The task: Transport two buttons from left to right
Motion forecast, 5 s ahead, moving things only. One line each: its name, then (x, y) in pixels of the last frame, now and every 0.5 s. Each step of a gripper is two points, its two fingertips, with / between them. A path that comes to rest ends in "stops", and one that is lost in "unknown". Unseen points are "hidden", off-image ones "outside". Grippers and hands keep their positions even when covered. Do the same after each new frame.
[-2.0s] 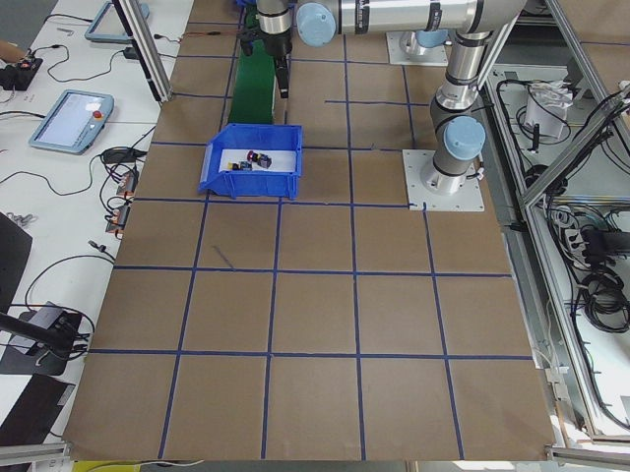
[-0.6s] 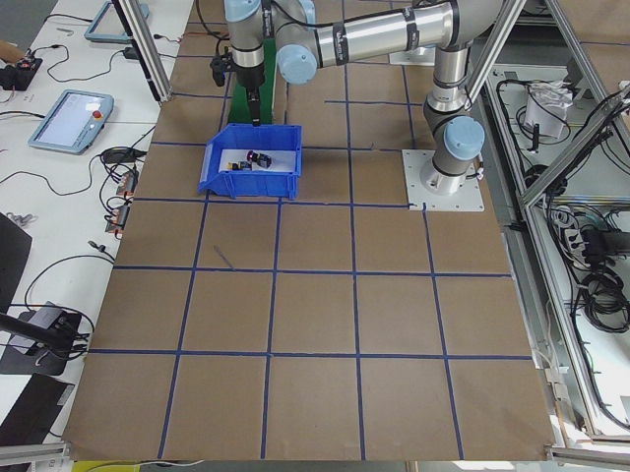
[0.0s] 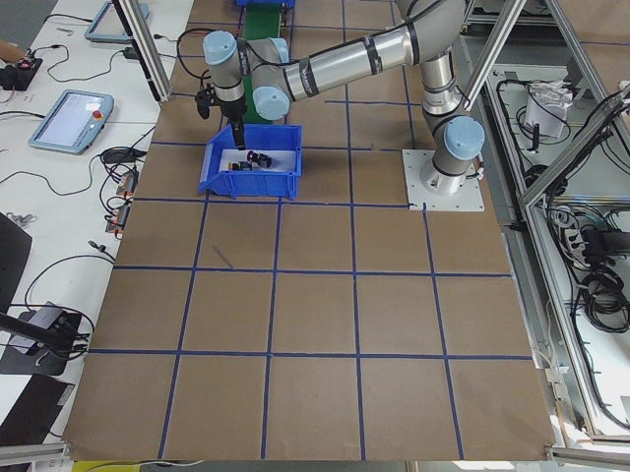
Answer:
yellow-capped push button: (239, 166) (239, 166) (239, 166) (239, 166) (239, 166) (238, 166) (229, 166) (220, 165) stops
robot's left gripper: (243, 150)/(240, 130) (239, 160)/(238, 140) (232, 168)/(233, 150) (234, 174)/(235, 157) (236, 177)/(238, 161) (236, 174)/(237, 164) (228, 159)/(229, 151) (227, 129)/(227, 121) (220, 143)/(220, 130) (209, 164)/(210, 146) (208, 170)/(209, 152)

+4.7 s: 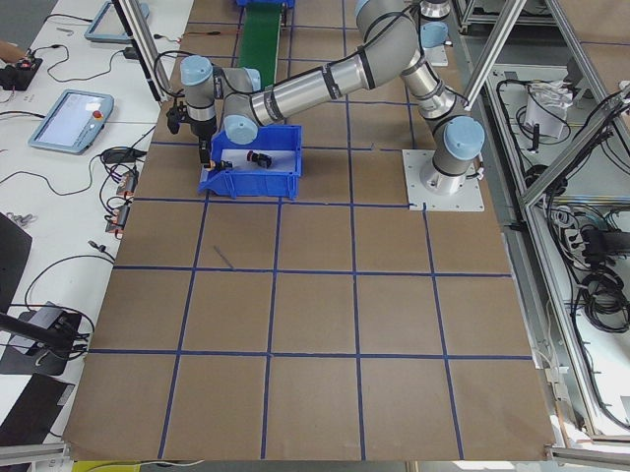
yellow-capped push button: (219, 165) (218, 164) (218, 163) (218, 158) (223, 131) (234, 109) (244, 88) (246, 87) (244, 93) hidden hidden
robot's left gripper: (208, 167)/(209, 149) (208, 172)/(209, 154) (210, 173)/(211, 158) (208, 164)/(209, 156) (213, 137)/(213, 129) (225, 101)/(223, 93) (238, 85)/(235, 78) (245, 88)/(243, 81) (242, 90)/(236, 76) (224, 123)/(224, 106) (231, 148)/(237, 130)

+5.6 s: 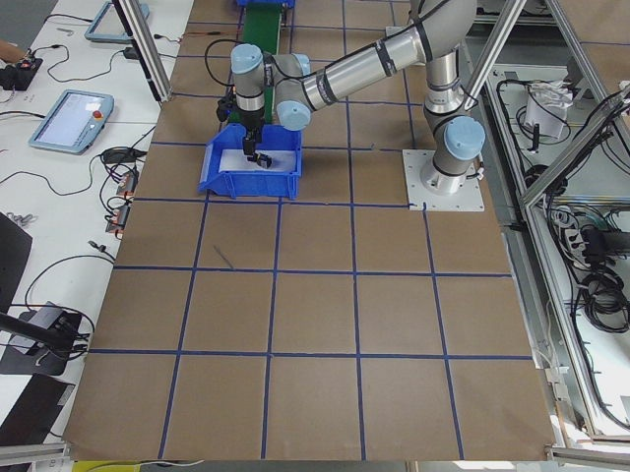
red-capped push button: (259, 158) (259, 157) (260, 157) (260, 156) (260, 156) (260, 156) (260, 156) (259, 156) (256, 154) (252, 152) (250, 139)
robot's left gripper: (252, 161)/(258, 144) (258, 163)/(264, 147) (259, 162)/(265, 146) (255, 165)/(261, 148) (252, 171)/(258, 153) (253, 166)/(258, 148) (255, 165)/(260, 149) (257, 165)/(261, 152) (257, 165)/(261, 153) (252, 160)/(254, 153) (249, 142)/(249, 135)
robot's right gripper: outside outside outside (275, 27)/(276, 13) (258, 49)/(263, 36) (253, 74)/(258, 61) (253, 79)/(258, 65) (254, 77)/(256, 70) (252, 65)/(252, 60) (253, 19)/(253, 14) outside

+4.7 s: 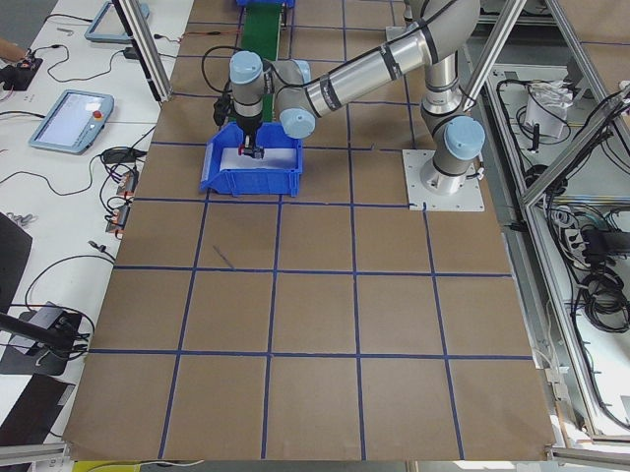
red-capped push button: (251, 151) (250, 129) (249, 107) (251, 102) (255, 114) (256, 111) (256, 108) (257, 106) (257, 103) stops
robot's left gripper: (251, 155)/(252, 148) (245, 126)/(245, 119) (249, 98)/(247, 91) (251, 98)/(248, 92) (249, 103)/(244, 87) (240, 109)/(237, 91) (253, 101)/(253, 83) (277, 100)/(279, 82) (284, 110)/(286, 91) (282, 112)/(284, 92) (278, 105)/(280, 84)

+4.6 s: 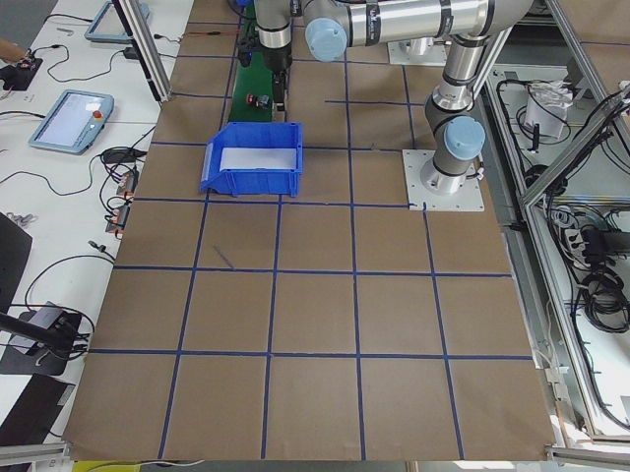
red-capped push button: (258, 100) (258, 98) (259, 95) (259, 93) (259, 91) (259, 90) (259, 87) (260, 84) (260, 82) stops
robot's right gripper: outside outside outside outside outside outside outside outside (264, 12)/outside (264, 18)/(269, 6) (266, 29)/(271, 15)

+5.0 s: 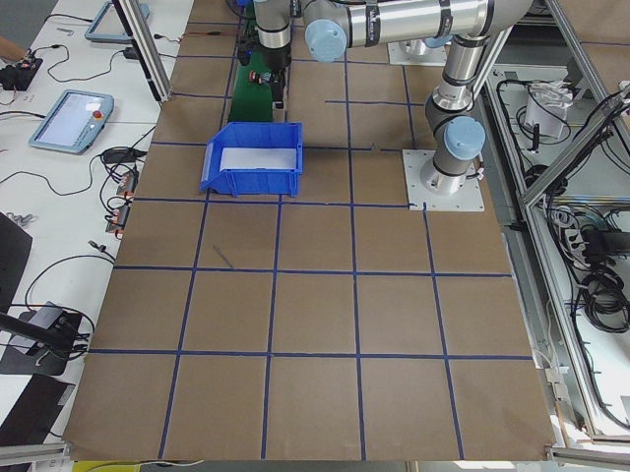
red-capped push button: (260, 78) (260, 76) (261, 73) (261, 71) (261, 69) (261, 67) (261, 65) (261, 63) hidden hidden hidden
robot's right gripper: (266, 29)/(271, 15) (264, 41)/(271, 28) (259, 52)/(266, 39) (258, 61)/(266, 48) (257, 65)/(265, 52) (257, 65)/(265, 52) (257, 68)/(265, 55) (259, 68)/(265, 58) (261, 66)/(264, 60) (255, 44)/(258, 38) (256, 8)/(257, 2)

